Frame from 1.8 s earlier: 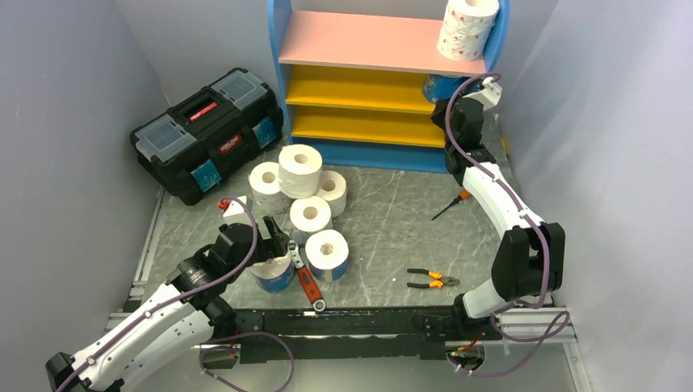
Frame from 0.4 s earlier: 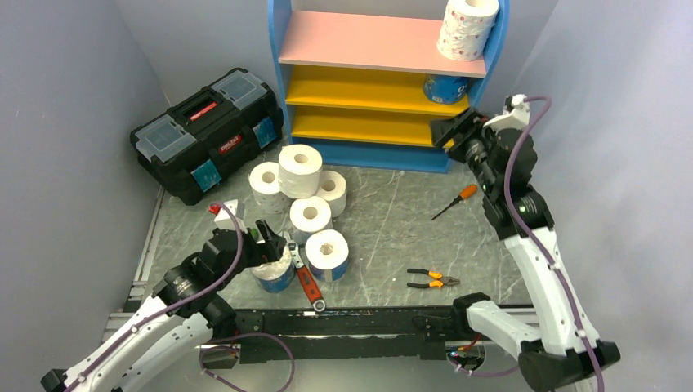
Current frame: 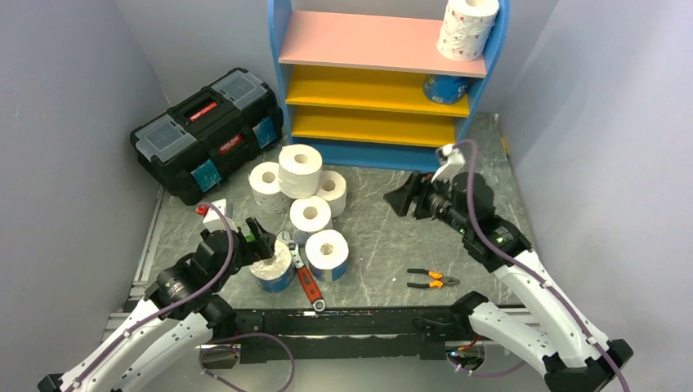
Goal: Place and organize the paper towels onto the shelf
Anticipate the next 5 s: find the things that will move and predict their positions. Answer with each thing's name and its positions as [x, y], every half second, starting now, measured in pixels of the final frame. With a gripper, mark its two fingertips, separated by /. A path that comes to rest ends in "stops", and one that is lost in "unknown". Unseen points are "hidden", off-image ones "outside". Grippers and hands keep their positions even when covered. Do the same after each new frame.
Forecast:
blue-wrapped paper roll: [327, 256] [327, 256] [327, 256] [327, 256] [327, 256] [328, 256] [344, 252] [384, 236] stops
robot's left gripper: [244, 243]/[273, 236] [251, 243]/[278, 236] [257, 244]/[282, 237] [258, 244]/[282, 237] [258, 244]/[282, 237] [258, 244]/[282, 236] [256, 244]/[281, 236] [263, 241]/[288, 234] [267, 240]/[296, 233] [272, 234]/[301, 230] [302, 215]/[331, 216]
robot's right gripper: [385, 195]/[405, 193] [356, 236]/[380, 234] [334, 244]/[358, 238] [330, 245]/[354, 239] [327, 247]/[350, 241] [329, 248]/[347, 243] [346, 245]/[360, 241] [390, 227]/[405, 228] [386, 226]/[402, 227] [381, 220]/[410, 224] [404, 220]/[432, 233]

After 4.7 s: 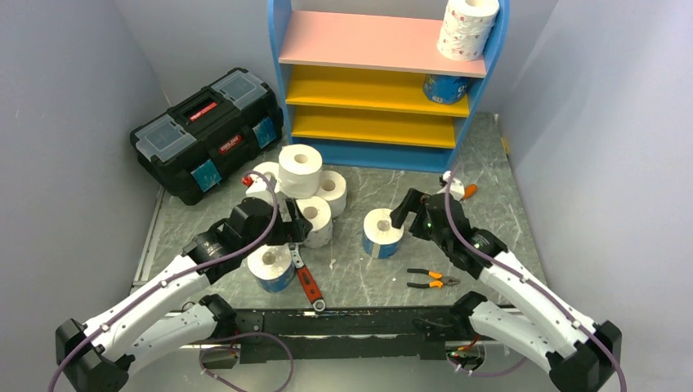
blue-wrapped paper roll: [382, 234] [382, 234] [382, 234] [382, 234] [378, 234] [373, 221] [370, 205] stops
robot's left gripper: [282, 227]/[310, 225] [341, 213]/[372, 220] [350, 225]/[379, 230] [355, 228]/[382, 227] [359, 227]/[374, 225] [356, 210]/[367, 208] [352, 200]/[364, 195] [344, 201]/[370, 193] [330, 189]/[355, 199] [306, 206]/[331, 214] [299, 214]/[324, 221]
robot's right gripper: [393, 213]/[421, 223] [413, 223]/[439, 237] [419, 227]/[444, 242] [420, 228]/[445, 243] [421, 229]/[445, 244] [420, 229]/[445, 245] [420, 231]/[445, 246] [420, 231]/[445, 246] [417, 230]/[442, 245] [388, 209]/[413, 222] [375, 193]/[399, 205]

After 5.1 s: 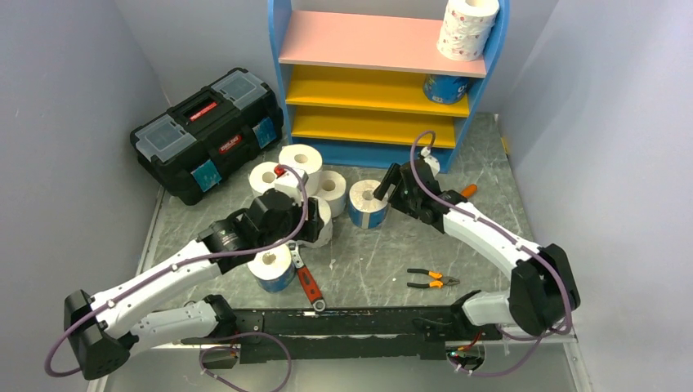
blue-wrapped paper roll: [368, 205] [368, 205] [368, 205] [373, 196] [385, 176] [396, 135] [405, 116] [408, 111] [407, 107] [405, 102] [401, 99]
robot's left gripper: [298, 216]/[322, 222] [292, 222]/[317, 227] [289, 227]/[313, 231] [289, 227]/[313, 231] [287, 228]/[311, 230] stops
robot's right gripper: [375, 192]/[399, 204] [372, 196]/[392, 206] [373, 198]/[385, 204] [375, 195]/[386, 201] [399, 175]/[406, 188] [412, 125]/[415, 140] [417, 112]/[420, 128] [420, 109]/[424, 124] [418, 104]/[422, 119] [414, 99]/[417, 114] [412, 97]/[416, 112]

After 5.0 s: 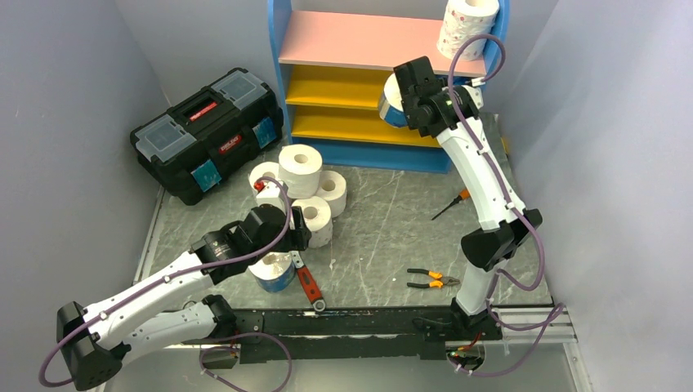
blue-wrapped paper roll: [402, 100] [399, 98] [397, 96] [396, 96] [396, 108] [394, 151] [389, 173] stops
robot's right gripper: [412, 97]/[416, 113] [409, 95]/[413, 110] [406, 75]/[411, 97] [406, 77]/[413, 99] [403, 70]/[412, 91] [400, 69]/[411, 88] [408, 143]/[429, 154] [407, 158]/[427, 179] [395, 172]/[413, 191] [394, 170]/[409, 190] [392, 167]/[404, 184]

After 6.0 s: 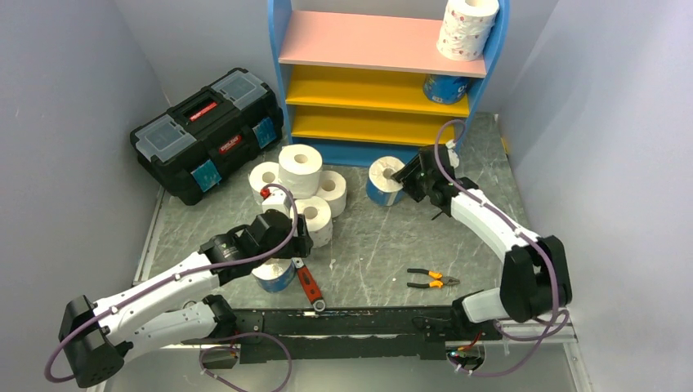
blue-wrapped paper roll: [387, 181] [394, 165] [397, 147] [394, 123] [389, 116] [388, 114] [396, 107] [399, 102] [397, 97] stops
robot's right gripper: [394, 176]/[404, 187] [405, 153]/[414, 165] [410, 145]/[417, 159] [405, 118]/[412, 132] [407, 107]/[414, 121] [402, 106]/[409, 120] [412, 101]/[419, 115] [417, 92]/[424, 106] [414, 87]/[419, 97] [415, 83]/[418, 90] [416, 81]/[418, 86]

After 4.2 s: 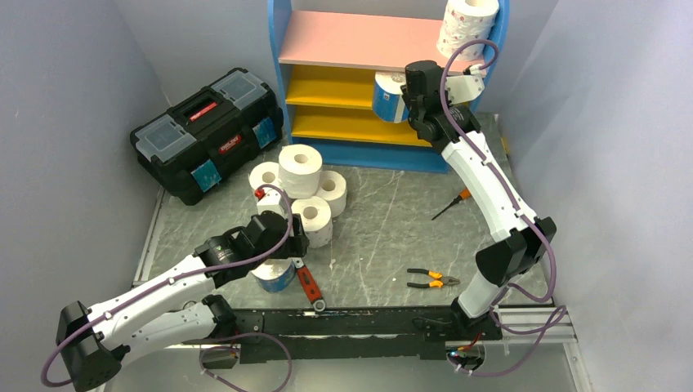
robot's right gripper: [413, 84]/[417, 93] [416, 81]/[418, 87] [413, 79]/[418, 91] [413, 80]/[422, 100] [420, 83]/[432, 105] [407, 113]/[438, 124] [381, 136]/[415, 136] [370, 134]/[405, 132] [367, 117]/[402, 119] [372, 108]/[406, 112] [381, 102]/[411, 107]

